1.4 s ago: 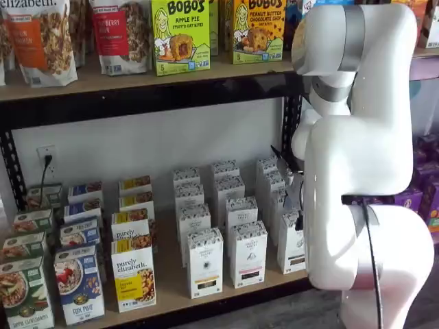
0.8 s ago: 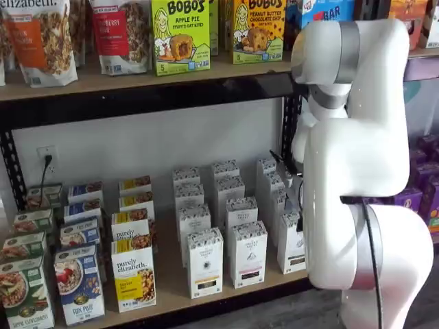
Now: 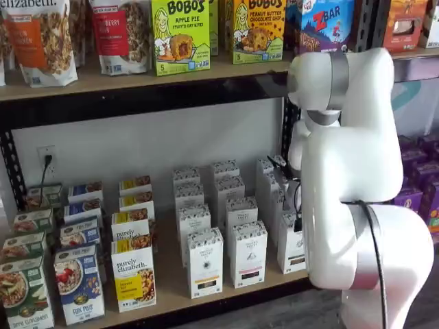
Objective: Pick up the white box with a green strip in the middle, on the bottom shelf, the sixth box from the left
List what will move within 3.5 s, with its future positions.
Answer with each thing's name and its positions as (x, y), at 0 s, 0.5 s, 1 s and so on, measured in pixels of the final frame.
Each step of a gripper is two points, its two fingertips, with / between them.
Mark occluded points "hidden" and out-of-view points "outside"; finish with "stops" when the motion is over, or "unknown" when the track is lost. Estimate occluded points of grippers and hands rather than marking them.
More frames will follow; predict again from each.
gripper: (297, 229)/(286, 210) (299, 233)/(289, 215) (299, 235)/(288, 218) (298, 234)/(289, 220) (296, 233)/(290, 223) (298, 233)/(291, 222) (300, 234)/(293, 222) (304, 230)/(296, 218)

